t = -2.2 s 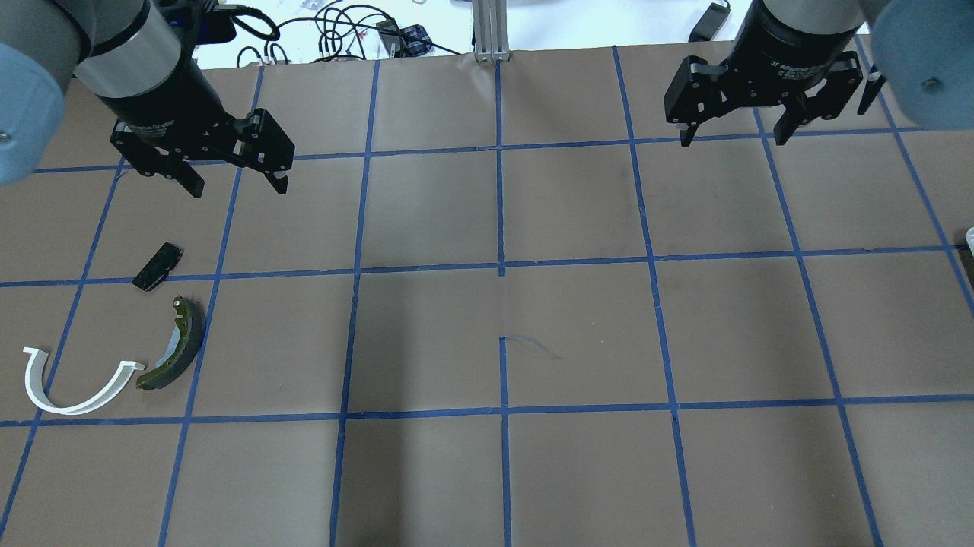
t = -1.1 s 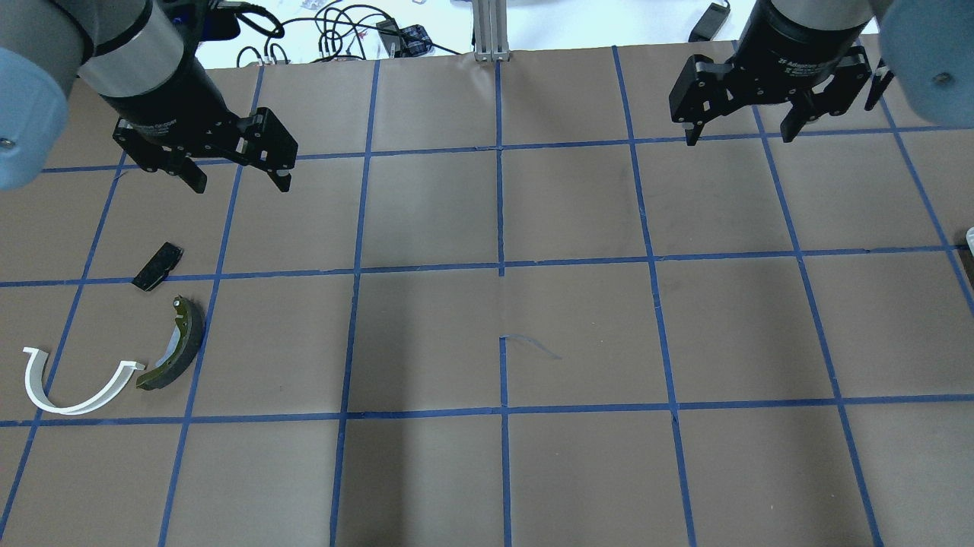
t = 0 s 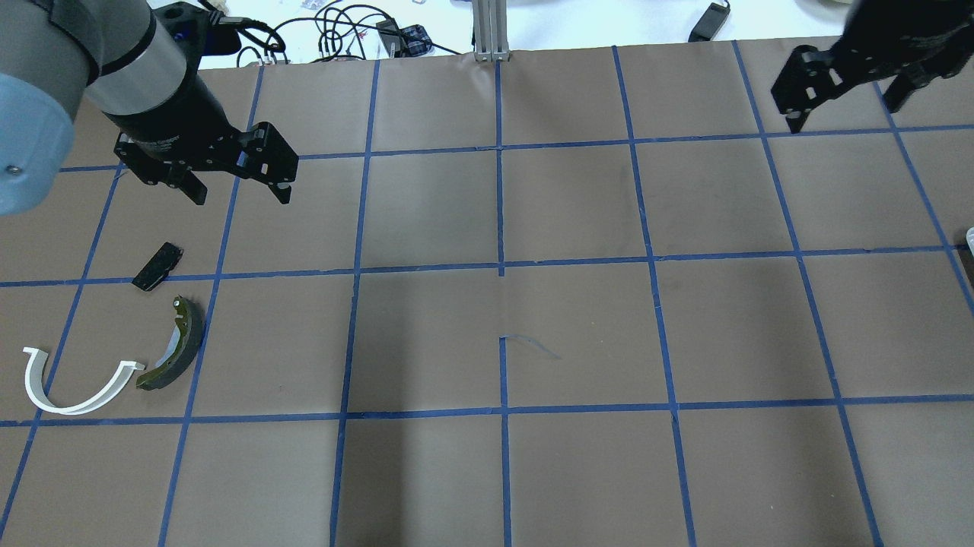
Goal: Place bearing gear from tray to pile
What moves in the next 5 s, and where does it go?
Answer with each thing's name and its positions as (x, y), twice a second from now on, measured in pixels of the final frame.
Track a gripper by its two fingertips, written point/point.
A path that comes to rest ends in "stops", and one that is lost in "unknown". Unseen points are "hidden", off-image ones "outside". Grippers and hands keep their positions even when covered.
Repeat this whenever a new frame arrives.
small black bearing gear: hidden hidden hidden hidden hidden hidden hidden hidden (915, 225) (821, 220) (685, 238)
robot's right gripper: (800, 123)/(892, 102) outside outside outside outside outside outside outside outside (745, 220)/(761, 218) (580, 249)/(595, 250)

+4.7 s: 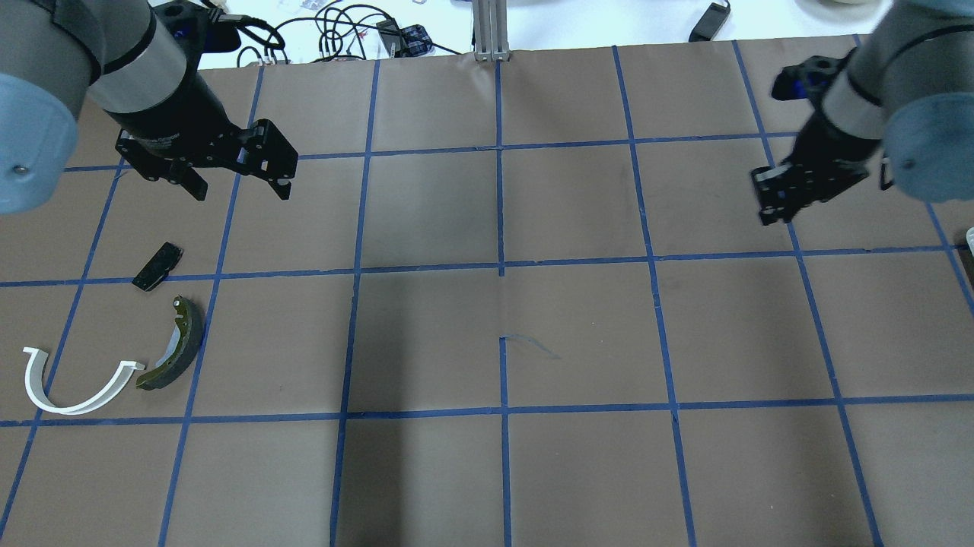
small black bearing gear: (772, 217) (631, 251) (501, 283) stops
robot's left gripper: (202, 196)/(280, 193) (202, 196)/(280, 193) (202, 196)/(280, 194) (208, 197)/(286, 193) (291, 192)/(364, 190) (399, 212)/(463, 214) (458, 245)/(514, 248) (468, 276)/(522, 278) (472, 282)/(518, 285) (479, 282)/(518, 284) (491, 281)/(505, 282)
robot's right gripper: (671, 230)/(688, 229) (544, 262)/(558, 264) (498, 286)/(515, 288) (514, 243)/(568, 246) (653, 206)/(714, 200) (835, 210)/(893, 190) outside outside outside outside outside

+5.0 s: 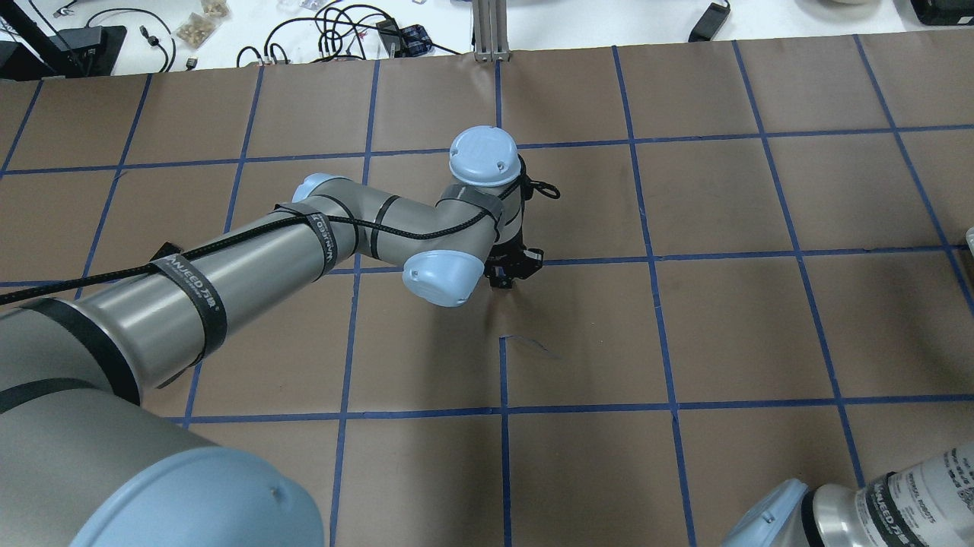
small black bearing gear: (501, 283) (461, 252) (307, 243) (154, 247) (90, 280) (100, 290) stops
small black bearing gear: hidden hidden hidden hidden hidden (774, 263) (624, 276) (516, 282) (491, 288) stops
robot's left gripper: (492, 282)/(505, 283) (459, 253)/(473, 254) (307, 232)/(321, 234) (125, 251)/(138, 255) (67, 285)/(79, 288) (57, 289)/(88, 299) (39, 261)/(87, 276) (76, 239)/(131, 250) (143, 225)/(206, 230) (252, 228)/(316, 227) (379, 247)/(439, 239)
robot's right gripper: outside outside outside outside (952, 247)/(965, 242) (777, 259)/(793, 258) (618, 279)/(633, 282) (508, 282)/(522, 287) (484, 272)/(514, 283) (497, 193)/(551, 210) (580, 117)/(653, 131)

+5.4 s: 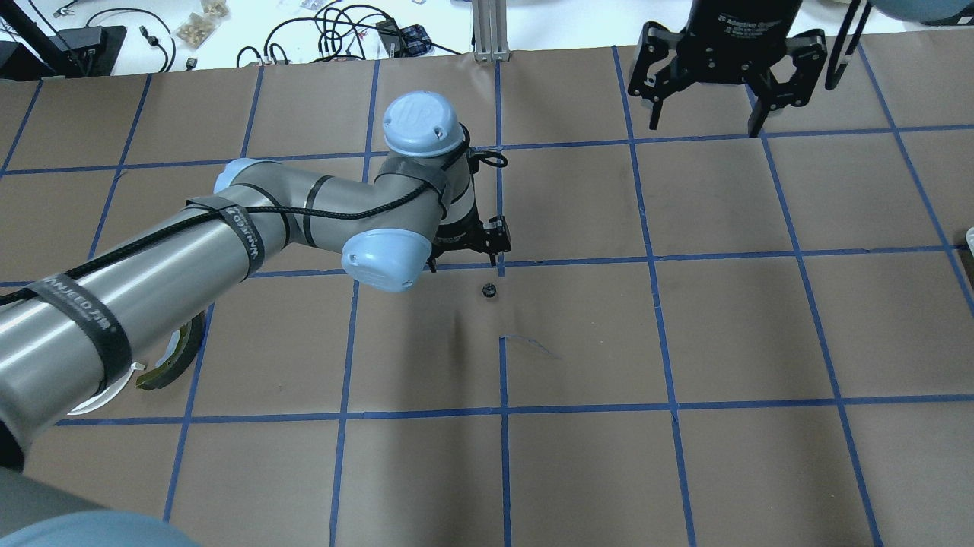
small black bearing gear: (489, 290) (489, 290) (489, 290) (483, 287) (387, 266) (218, 255) (108, 299) (108, 318) (103, 325) stops
robot's left gripper: (433, 267)/(488, 260) (455, 288)/(507, 282) (465, 294)/(503, 290) (474, 288)/(487, 287) (388, 269)/(403, 270) (203, 258)/(217, 261) (85, 306)/(97, 309) (93, 326)/(105, 328) (86, 330)/(99, 333) (82, 331)/(96, 335) (43, 304)/(91, 318)
robot's right gripper: (656, 126)/(746, 132) (665, 146)/(752, 143) (666, 118)/(752, 113) (655, 126)/(741, 124) (658, 149)/(746, 149) (657, 156)/(745, 156) stops

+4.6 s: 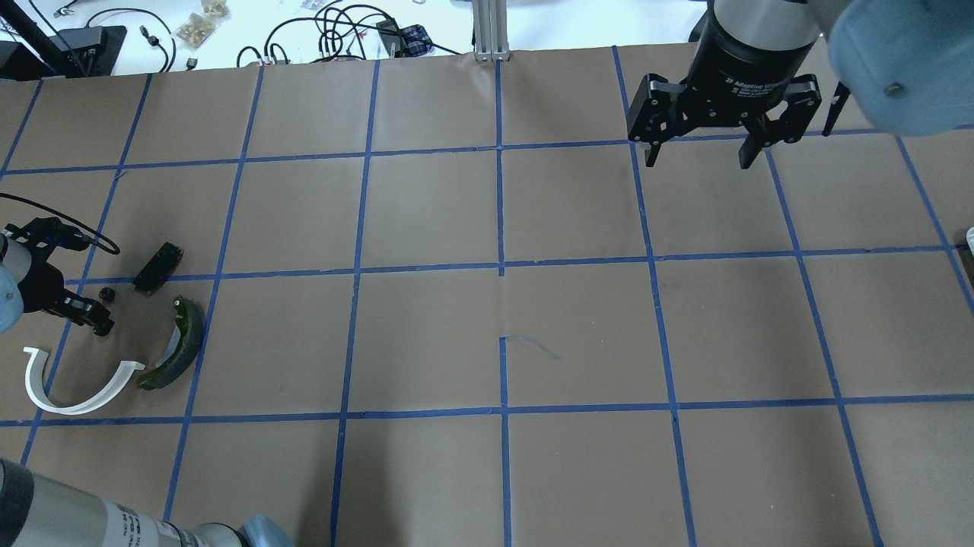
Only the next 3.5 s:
robot's left gripper: (78, 330)/(97, 335) (39, 298)/(88, 312) (59, 218)/(117, 230) (170, 171)/(238, 184) (225, 171)/(299, 184) (213, 173)/(289, 182) (197, 177)/(276, 180) (199, 183)/(278, 185)

